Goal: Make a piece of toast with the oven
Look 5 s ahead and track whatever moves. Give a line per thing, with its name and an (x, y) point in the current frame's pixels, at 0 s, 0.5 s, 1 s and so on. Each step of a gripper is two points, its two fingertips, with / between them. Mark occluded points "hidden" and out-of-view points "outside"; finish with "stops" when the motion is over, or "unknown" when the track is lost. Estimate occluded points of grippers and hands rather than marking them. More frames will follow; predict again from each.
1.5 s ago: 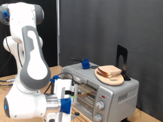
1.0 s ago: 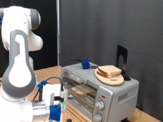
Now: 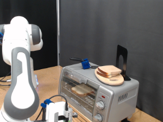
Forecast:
gripper: outside/(76, 118) outside/(80, 116) outside/(89, 116) outside/(93, 114) outside/(97, 114) outside/(99, 114) outside/(99, 117) (98, 119)/(98, 119) (98, 120)/(98, 120) stops

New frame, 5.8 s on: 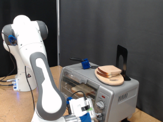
gripper: (101, 118)/(101, 118) (101, 119)/(101, 119) outside/(97, 114) outside/(98, 114) outside/(97, 114) outside/(91, 108) outside/(84, 110) (92, 114)/(83, 108) (85, 102)/(75, 106) (80, 103)/(72, 112) (82, 109)/(75, 120)

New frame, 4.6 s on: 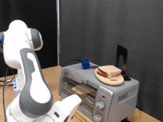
gripper: (79, 104)/(73, 114) (84, 111)/outside (88, 114)/outside (88, 116)/outside (92, 117)/outside (97, 118)/outside (97, 119)/outside outside outside outside outside

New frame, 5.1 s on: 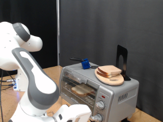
gripper: outside (90, 119)/outside (89, 117)/outside (90, 109)/outside (87, 106)/(80, 120) (93, 113)/outside (97, 114)/outside (97, 114)/outside (98, 113)/outside (98, 116)/outside (97, 120)/(97, 121)

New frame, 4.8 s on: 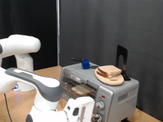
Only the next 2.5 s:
gripper: (97, 119)/outside (97, 121)/(97, 121) (97, 121)/(97, 121) outside outside outside

